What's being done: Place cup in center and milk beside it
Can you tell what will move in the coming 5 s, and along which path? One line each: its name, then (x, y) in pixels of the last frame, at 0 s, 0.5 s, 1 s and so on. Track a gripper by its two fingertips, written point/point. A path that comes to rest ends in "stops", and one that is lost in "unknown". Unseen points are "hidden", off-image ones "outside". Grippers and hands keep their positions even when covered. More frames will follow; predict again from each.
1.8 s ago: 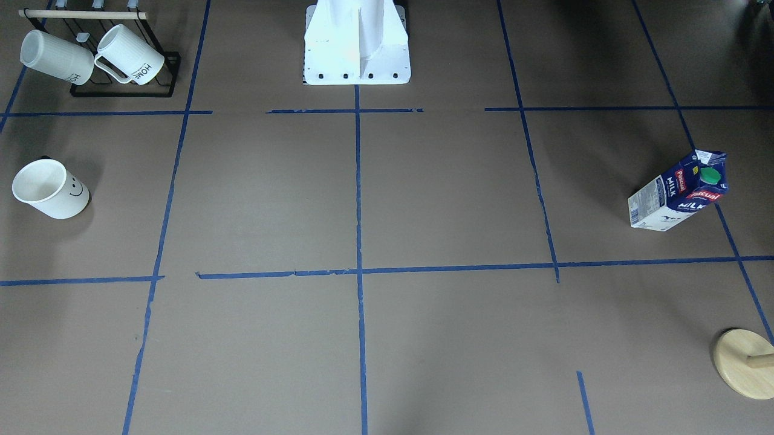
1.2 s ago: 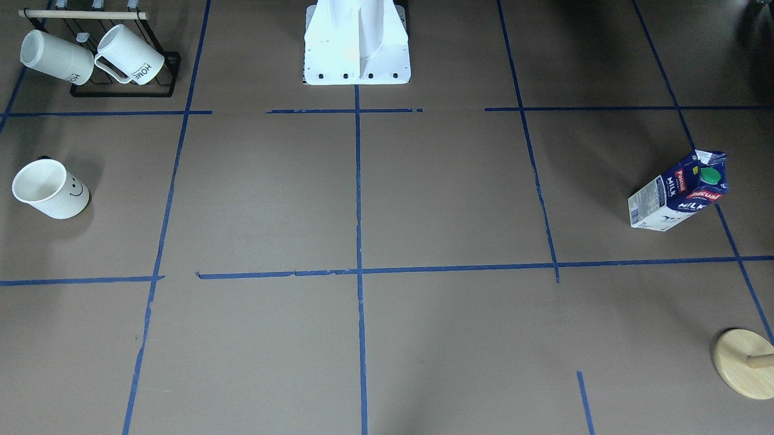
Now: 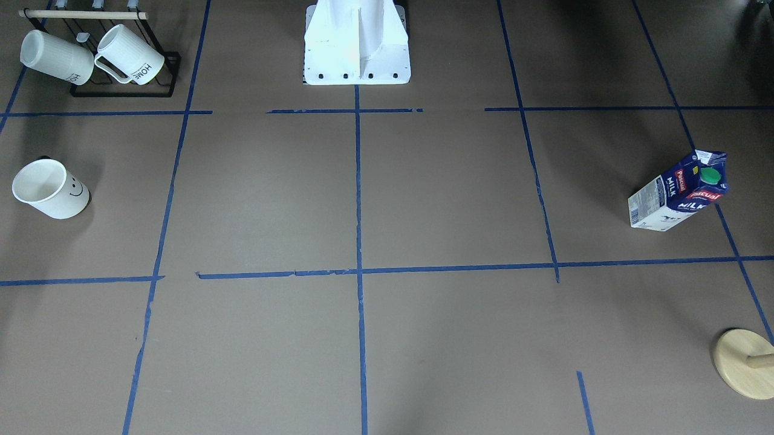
white cup with dark handle: (51, 188) (51, 188) (51, 188) (129, 196) (230, 205) (331, 215) (357, 222) (354, 227) stops
robot's left gripper: outside outside outside outside outside outside outside outside outside outside outside/(734, 132)
robot's right gripper: outside (38, 185)/outside (38, 191)/(12, 194) (57, 185)/(54, 185) (239, 169)/(236, 170) (335, 207)/(332, 207) (340, 223)/(337, 223) (336, 227)/(333, 227) (332, 227)/(306, 225) (226, 217)/(180, 215) (103, 207)/(54, 210)

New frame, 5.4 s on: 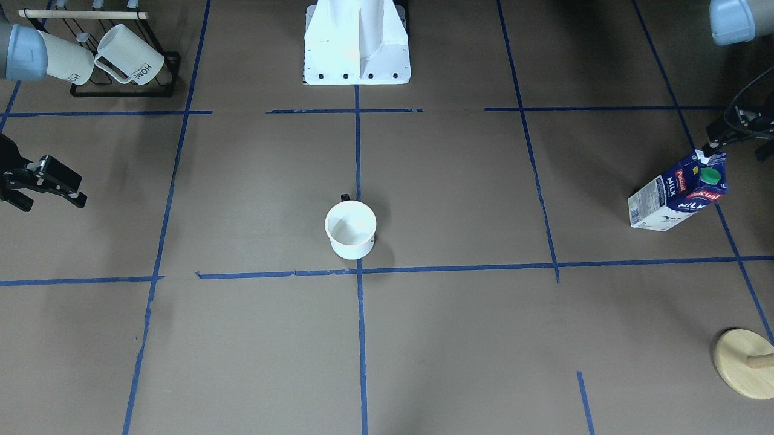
blue and white milk carton: (678, 192) (678, 192) (678, 192) (677, 193) (656, 194) (518, 188) (419, 203) (401, 209) (395, 213) stops
robot's left gripper: (756, 158)/(707, 154) (735, 170)/(687, 166) (725, 182)/(679, 176) (717, 186)/(675, 181) (692, 183)/(671, 180) (544, 172)/(524, 172) (427, 189)/(406, 190) (413, 200)/(392, 202) (408, 203)/(388, 205) (415, 202)/(379, 205) (466, 187)/(416, 187)
robot's right gripper: (84, 204)/(35, 208) (81, 203)/(32, 207) (81, 203)/(32, 206) (81, 202)/(32, 206) (82, 202)/(33, 205) (82, 199)/(33, 203) (80, 197)/(31, 201) (80, 197)/(31, 200) (80, 197)/(31, 200) (80, 197)/(31, 200) (61, 197)/(12, 201)

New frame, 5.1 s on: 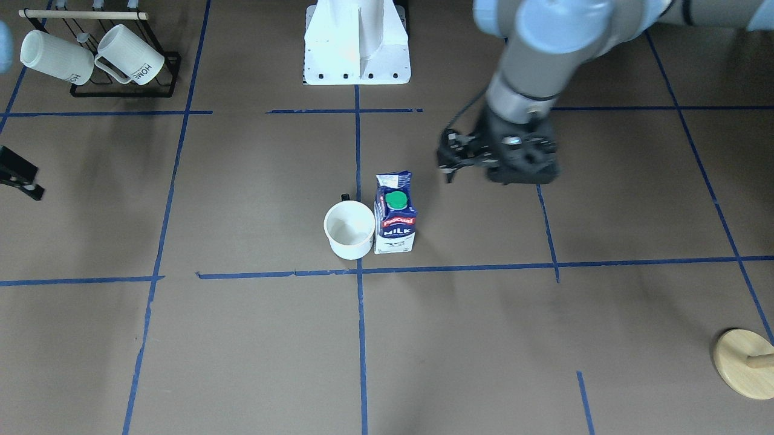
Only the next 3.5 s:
robot's left gripper: (502, 182)/(451, 180) (659, 180)/(606, 171) outside outside outside outside stops
robot's right gripper: (39, 196)/outside outside outside outside outside stops

